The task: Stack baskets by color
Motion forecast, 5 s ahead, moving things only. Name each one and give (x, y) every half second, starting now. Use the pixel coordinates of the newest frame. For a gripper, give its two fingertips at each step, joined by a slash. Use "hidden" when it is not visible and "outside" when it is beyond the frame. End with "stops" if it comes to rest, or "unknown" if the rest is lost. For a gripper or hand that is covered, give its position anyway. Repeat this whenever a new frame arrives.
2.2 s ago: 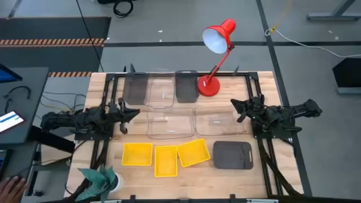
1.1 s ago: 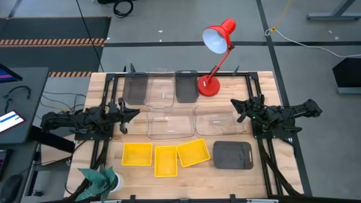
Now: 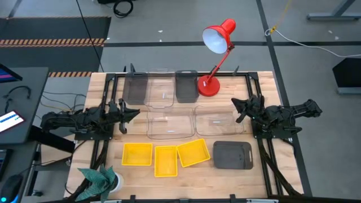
robot's left gripper: (140, 111)/(140, 112) (140, 112)/(140, 113) (134, 114)/(134, 115) (132, 109)/(132, 109) (128, 102)/(128, 103) (127, 102)/(127, 103) (126, 98)/(126, 99) (126, 98)/(126, 99) (127, 99)/(128, 99) stops
robot's right gripper: (231, 98)/(232, 98) (233, 96)/(233, 96) (231, 104)/(231, 104) (228, 110)/(228, 110) (218, 133)/(218, 133) (225, 149)/(225, 149) (221, 157)/(221, 157) (214, 164)/(216, 161) (211, 157)/(216, 153) (213, 154)/(218, 151) (216, 157)/(219, 155)

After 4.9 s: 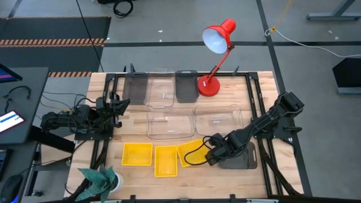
dark gray basket: (237, 155) (232, 152) (222, 161) (217, 156) (221, 153) (226, 152) (231, 151) (230, 151) (231, 151) (225, 153) (216, 151)
robot's right gripper: (215, 158)/(220, 155) (214, 164)/(215, 164) (215, 176)/(215, 175) (212, 166)/(212, 166) (221, 167)/(221, 167) (221, 170)/(221, 170) (225, 171)/(225, 169) (221, 169)/(223, 164) (225, 172)/(226, 170) (225, 176)/(225, 176) (220, 177)/(220, 177)

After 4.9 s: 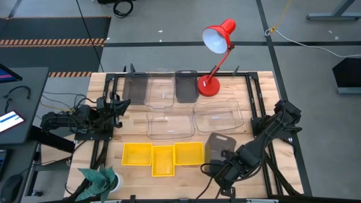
dark gray basket: (219, 156) (202, 128) (185, 97) (188, 80) (188, 72) (187, 75) (188, 79) (190, 83) (189, 87) stops
robot's left gripper: (130, 101)/(130, 101) (130, 101)/(130, 101) (130, 100)/(130, 101) (128, 95)/(128, 96) (123, 91)/(123, 92) stops
robot's right gripper: (221, 179)/(221, 179) (206, 151)/(206, 151) (192, 113)/(192, 113) (191, 97)/(191, 97) (189, 88)/(189, 88) (187, 91)/(187, 91) (188, 94)/(188, 94) (192, 99)/(192, 98) (193, 101)/(193, 100) (191, 99)/(190, 96) (187, 96)/(187, 94)

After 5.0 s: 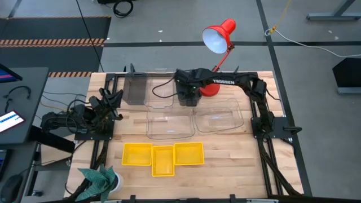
dark gray basket: (135, 89) (135, 89) (135, 89) (135, 89) (135, 89) (135, 89) (135, 89) (130, 85) (128, 78) (149, 76) (172, 77)
robot's left gripper: (123, 91)/(123, 91) (129, 93)/(129, 94) (129, 94)/(130, 96) (132, 99)/(135, 102) (134, 100)/(137, 104) (132, 98)/(133, 104) (133, 100)/(133, 105) (130, 101)/(130, 101) (128, 94)/(128, 94) (147, 93)/(147, 93) (175, 96)/(175, 96)
robot's right gripper: (187, 96)/(187, 94) (178, 96)/(178, 94) (189, 90)/(190, 88) (191, 101)/(191, 98) (193, 114)/(193, 111) (194, 116)/(194, 113) (194, 116)/(194, 113) (197, 119)/(197, 116) (203, 116)/(203, 113) (207, 115)/(208, 112) (208, 114)/(208, 111)

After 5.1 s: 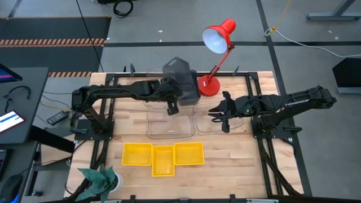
dark gray basket: (187, 88) (187, 88) (187, 88) (185, 89) (183, 89) (182, 89) stops
dark gray basket: (178, 78) (181, 80) (182, 81) (183, 83) (183, 84) (182, 85) (181, 85) (179, 84) (178, 84) (179, 88) (180, 91)
dark gray basket: (187, 89) (187, 89) (187, 89) (185, 89) (183, 90) (182, 90) (181, 91) stops
robot's left gripper: (179, 96)/(179, 96) (183, 98)/(183, 98) (183, 96)/(183, 96) (180, 100)/(180, 101) (179, 101)/(179, 101) (178, 99)/(178, 103) (178, 101)/(178, 101) (173, 99)/(173, 99) (175, 98)/(175, 98) (174, 102)/(174, 103) (176, 102)/(176, 104)

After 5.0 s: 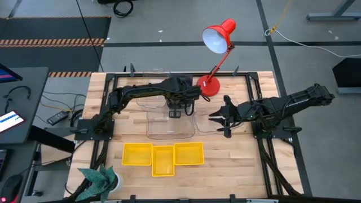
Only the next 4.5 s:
robot's left gripper: (176, 102)/(176, 104) (177, 101)/(177, 107) (176, 110)/(175, 114) (171, 98)/(172, 101) (171, 98)/(171, 99) (163, 117)/(163, 118) (148, 119)/(146, 124) (151, 123)/(145, 126) (150, 128)/(146, 128) (148, 129)/(148, 129)

